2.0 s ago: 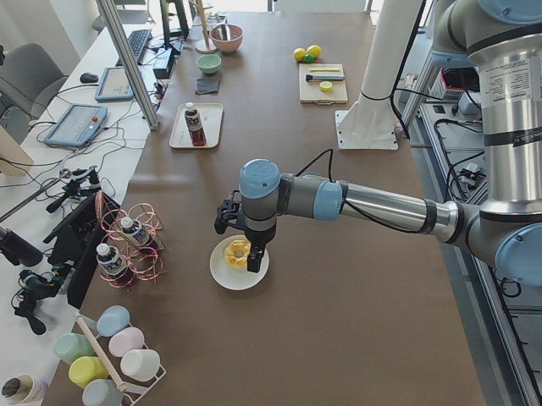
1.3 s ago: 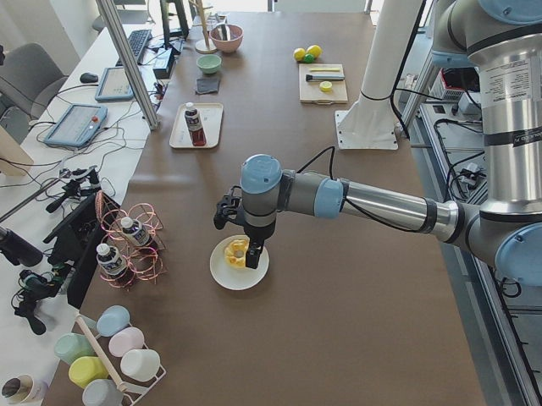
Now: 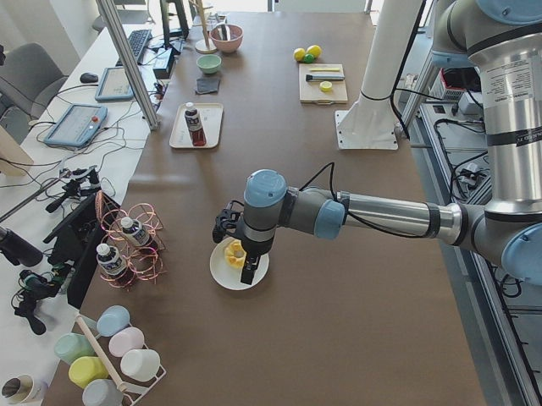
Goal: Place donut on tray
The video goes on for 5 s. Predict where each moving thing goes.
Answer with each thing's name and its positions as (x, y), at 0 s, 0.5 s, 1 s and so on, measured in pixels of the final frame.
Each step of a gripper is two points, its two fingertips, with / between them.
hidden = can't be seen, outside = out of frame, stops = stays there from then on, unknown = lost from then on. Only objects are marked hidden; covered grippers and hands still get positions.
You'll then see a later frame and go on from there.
yellow glazed donut: (239, 253) (239, 253) (239, 253) hidden hidden hidden hidden hidden (238, 187) (245, 159) (253, 123)
round white plate: (239, 262) (239, 262) (239, 262) (239, 262) (239, 262) (239, 262) (237, 257) (237, 239) (238, 202) (246, 164) (256, 125)
robot's left gripper: (248, 282)/(257, 254) (261, 279)/(268, 251) (257, 283)/(262, 256) (237, 300)/(243, 274) (230, 298)/(236, 274) (230, 299)/(235, 279) (232, 293)/(234, 282) (232, 269)/(232, 267) (233, 227)/(233, 226) (246, 173)/(245, 172) (260, 126)/(260, 125)
robot's right gripper: (275, 4)/outside (275, 4)/outside (276, 5)/outside (277, 5)/outside (278, 6)/outside (278, 6)/(278, 1) (278, 7)/(278, 1) (277, 7)/(277, 3) (274, 7)/(272, 4) (272, 14)/(271, 12) (270, 28)/(270, 26)

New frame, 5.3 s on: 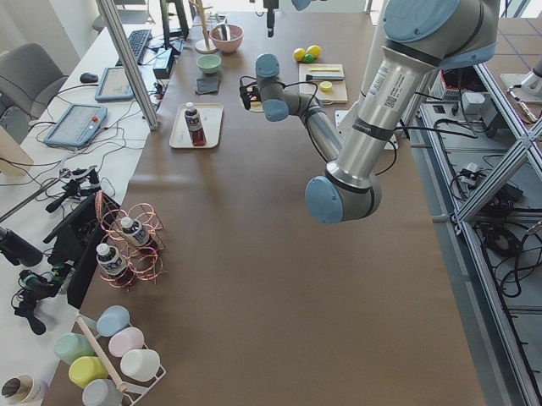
yellow glazed donut: (258, 100) (260, 92) (262, 85) (263, 81) (267, 81) (268, 83) (254, 85) (240, 87) (219, 96) (201, 105) (196, 108)
round white plate: (262, 101) (262, 93) (263, 86) (264, 82) (268, 82) (269, 83) (255, 86) (240, 88) (220, 97) (202, 106) (196, 109)
robot's left gripper: (268, 113)/(268, 112) (273, 105)/(273, 104) (273, 101)/(273, 100) (273, 97)/(273, 96) (274, 96)/(274, 95) (274, 100)/(271, 90) (268, 114)/(262, 96) (259, 124)/(252, 105) (257, 139)/(250, 120) (253, 141)/(246, 122) (253, 145)/(246, 125)
robot's right gripper: (269, 39)/(270, 38) (274, 59)/(277, 57) (279, 69)/(282, 67) (280, 70)/(283, 68) (282, 71)/(282, 71) (282, 71)/(282, 71) (278, 73)/(278, 73) (256, 79)/(256, 78) (232, 90)/(233, 90) (218, 99)/(218, 99) (214, 105)/(214, 105)

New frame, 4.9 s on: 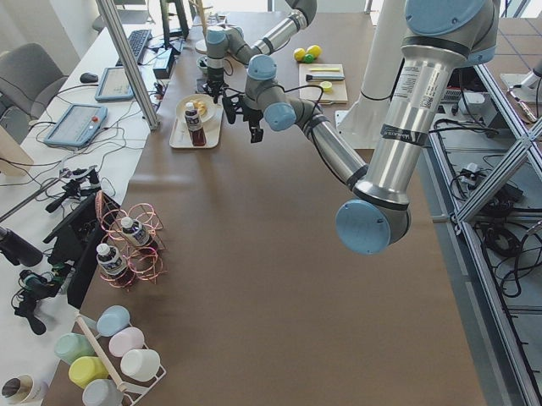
robot's left gripper: (252, 143)/(245, 123) (251, 158)/(245, 137) (250, 163)/(244, 142) (247, 182)/(246, 160) (240, 216)/(246, 193) (235, 250)/(246, 225) (247, 282)/(258, 254) (253, 293)/(263, 264) (252, 291)/(262, 261) (249, 290)/(259, 260) (244, 287)/(255, 258)
robot's right gripper: (214, 104)/(214, 104) (213, 111)/(213, 111) (207, 111)/(218, 112) (211, 97)/(227, 96) (233, 63)/(243, 60) (257, 22)/(260, 18) (274, 6)/(274, 2) (279, 7)/(278, 1) (281, 4)/outside stops

